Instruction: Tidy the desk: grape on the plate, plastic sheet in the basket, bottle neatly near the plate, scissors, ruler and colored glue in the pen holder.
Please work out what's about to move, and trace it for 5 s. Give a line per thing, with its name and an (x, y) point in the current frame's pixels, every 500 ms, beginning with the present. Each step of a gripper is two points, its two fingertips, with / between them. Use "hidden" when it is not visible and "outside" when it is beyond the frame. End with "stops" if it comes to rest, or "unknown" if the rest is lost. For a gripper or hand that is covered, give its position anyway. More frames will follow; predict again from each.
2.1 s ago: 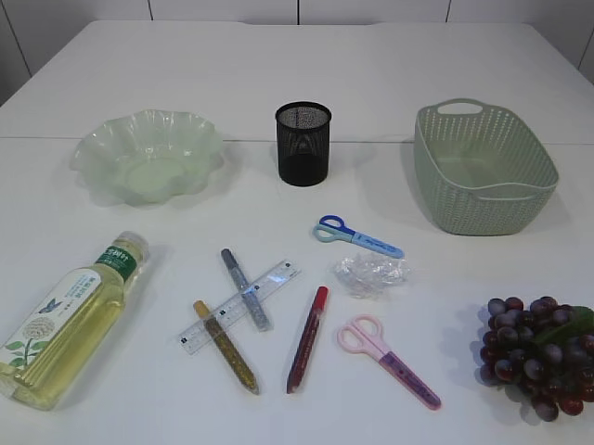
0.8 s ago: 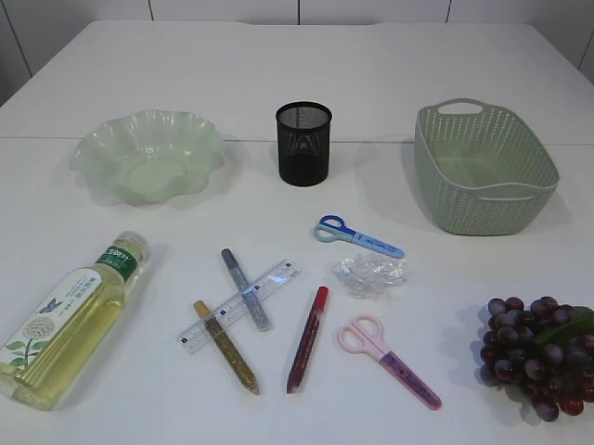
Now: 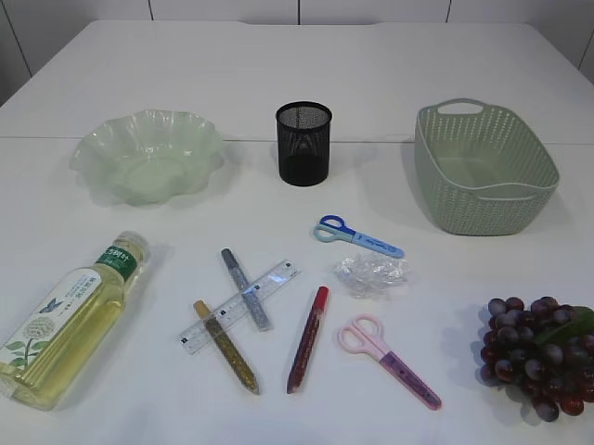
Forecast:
bunch of dark red grapes: (540, 356) (540, 356) (540, 356) (540, 356) (540, 356) (540, 356) (540, 356) (541, 353) (534, 348) (536, 335) (537, 302)
robot's left gripper: outside outside outside (17, 185)/(67, 190) (25, 190)/(75, 197) stops
robot's right gripper: outside outside outside outside (588, 302)/outside (565, 317)/outside (576, 321)/outside (551, 324)/outside (545, 334)/(575, 366) (548, 331)/(565, 346) (552, 264)/(569, 276)

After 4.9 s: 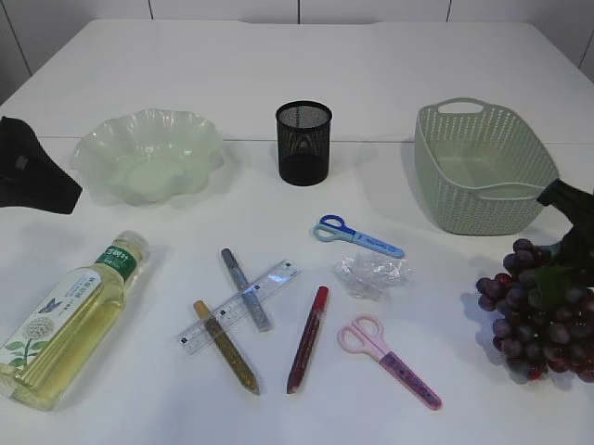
bunch of dark red grapes: (542, 309) (510, 265) (485, 187) (419, 165) (353, 142) (326, 129) (329, 120) (349, 106) (336, 110) (321, 104) (320, 103)
robot's left gripper: (25, 190)/(75, 198) (25, 190)/(75, 198) (27, 186)/(76, 194) (31, 183)/(81, 189) (56, 126)/(105, 129) (158, 116)/(207, 130) (207, 84)/(254, 92) (282, 128)/(343, 152) (258, 119)/(317, 131) (272, 105)/(331, 124) (299, 114)/(352, 132)
robot's right gripper: (551, 272)/(568, 285) (510, 226)/(526, 239) (477, 133)/(489, 148) (372, 57)/(386, 73) (307, 75)/(323, 89) (308, 65)/(323, 80) (311, 59)/(326, 73) (305, 36)/(321, 52) (296, 45)/(312, 61) (286, 34)/(302, 52) (279, 30)/(294, 50)

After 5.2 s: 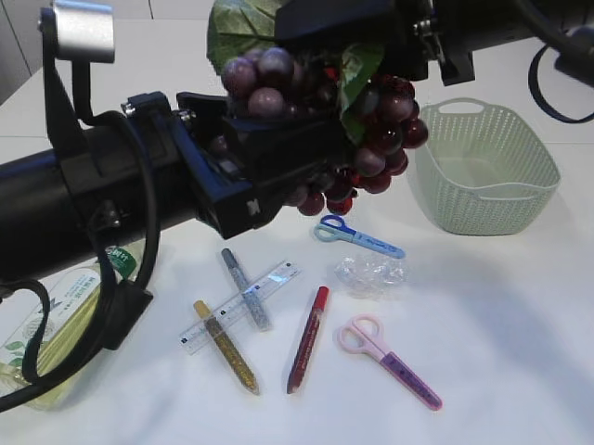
bunch of dark red grapes: (321, 104) (325, 100) (330, 107) (335, 113) (334, 120) (342, 121) (310, 120) (260, 118) (184, 112) (133, 91) (137, 72)
robot's left gripper: (304, 110)/(348, 125) (315, 113)/(335, 120) (313, 112)/(332, 118) (310, 107)/(328, 113) (308, 99)/(326, 105) (308, 94)/(326, 99) (290, 84)/(307, 87) (244, 65)/(260, 67) (164, 35)/(180, 32) outside outside
robot's right gripper: (279, 30)/(294, 49) (279, 27)/(294, 46) (262, 8)/(304, 57) (269, 26)/(317, 67) (282, 37)/(335, 68) outside/(347, 25) outside (386, 52)/(440, 65) (483, 156)/(546, 144) (500, 173)/(563, 159) (521, 184)/(584, 165)

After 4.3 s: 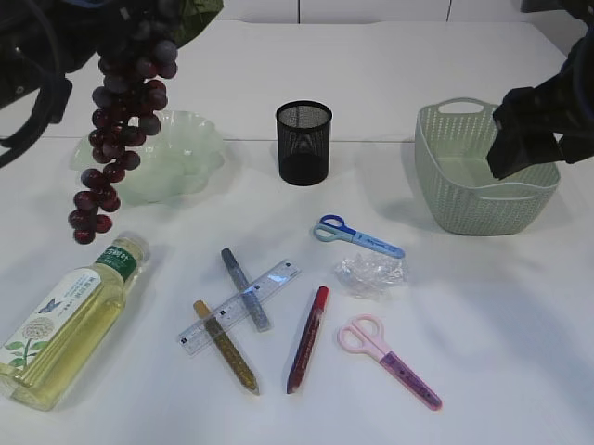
bunch of dark red grapes: (131, 100) (135, 80) (140, 60) (146, 91) (152, 138) (154, 152) (167, 154) stops
robot's left gripper: outside outside outside (142, 27)/(156, 25) (146, 113)/(165, 110) (124, 129)/(157, 124) (66, 111)/(108, 109) (25, 164)/(71, 168) outside/(30, 165) outside outside
robot's right gripper: (497, 170)/(560, 156) (513, 176)/(576, 157) (522, 184)/(584, 165) (523, 186)/(586, 167) (523, 186)/(586, 167) (524, 186)/(587, 166) (522, 189)/(584, 169) (515, 203)/(578, 186) (508, 216)/(571, 200) (400, 248)/(451, 223) (335, 256)/(376, 231)

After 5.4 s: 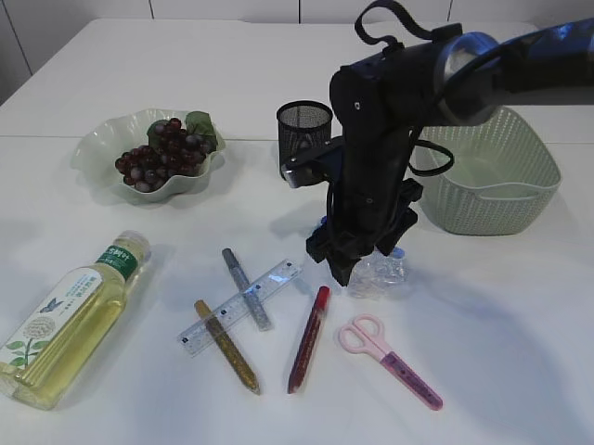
crumpled clear plastic sheet: (371, 274) (374, 279) (375, 260) (379, 239) (445, 184) (507, 134) (478, 174) stops
robot's left gripper: outside outside outside outside outside outside outside/(0, 211) outside outside/(10, 232) outside/(24, 304) (13, 274)/(71, 294)
robot's right gripper: (341, 280)/(378, 252) (345, 297)/(378, 271) (356, 288)/(368, 279) (357, 243)/(369, 235) (434, 173)/(447, 168) (483, 131)/(501, 128) (466, 140)/(507, 134) (507, 139)/(549, 135) outside outside outside

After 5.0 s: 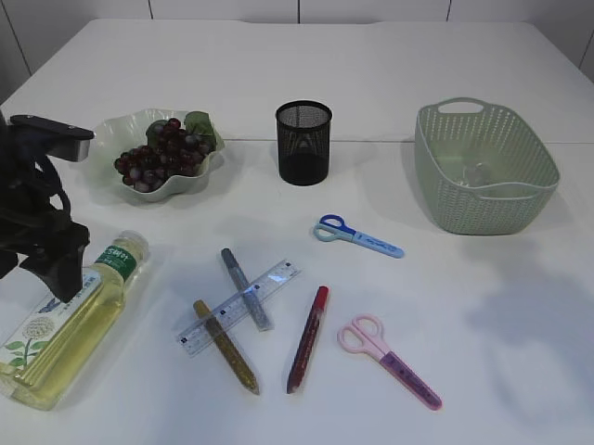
bottle of yellow tea: (71, 323) (71, 323) (71, 323) (72, 323) (71, 318) (78, 284) (62, 246) (44, 246) (48, 172) (78, 175) (111, 194)
robot's left gripper: (10, 273)/(67, 293) (37, 294)/(91, 313) (48, 321)/(99, 340) (53, 341)/(95, 358) (47, 334)/(81, 351) (56, 324)/(90, 340) (56, 257)/(95, 271) (44, 263)/(85, 277) (59, 182)/(101, 191) (81, 193)/(122, 202) (123, 203)/(158, 210)

